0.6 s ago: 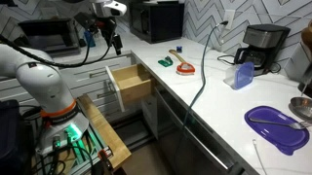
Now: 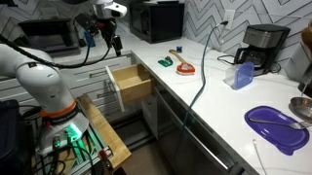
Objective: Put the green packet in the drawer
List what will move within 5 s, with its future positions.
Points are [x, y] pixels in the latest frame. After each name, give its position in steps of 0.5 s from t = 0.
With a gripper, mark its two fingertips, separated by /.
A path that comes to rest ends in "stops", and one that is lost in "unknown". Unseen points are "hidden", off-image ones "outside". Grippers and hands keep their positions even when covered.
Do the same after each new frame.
green packet: [166, 62] [166, 62] [166, 62] [166, 62] [166, 62] [166, 62] [166, 62] [166, 62] [166, 62] [164, 60] [155, 53]
gripper: [119, 56]/[111, 49] [126, 52]/[121, 45] [144, 49]/[144, 43] [154, 48]/[159, 42] [157, 53]/[165, 48] [158, 52]/[166, 47] [163, 56]/[170, 50] [166, 60]/[171, 57] [169, 59]/[169, 59] [166, 57]/[166, 57] [156, 46]/[156, 46]

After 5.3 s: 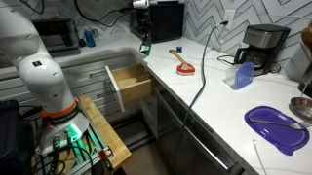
green packet: [145, 48] [130, 49] [126, 50] [123, 54] [124, 63] [125, 73] [128, 80] [133, 82] [135, 83] stops
gripper: [146, 41]/[146, 41] [130, 41]/[130, 41] [126, 43]/[126, 43] [125, 46]/[125, 46] [123, 57]/[123, 57] [126, 67]/[126, 67] [128, 75]/[128, 75] [135, 80]/[135, 80] [137, 80]/[140, 79] [131, 76]/[139, 72] [128, 63]/[136, 58]

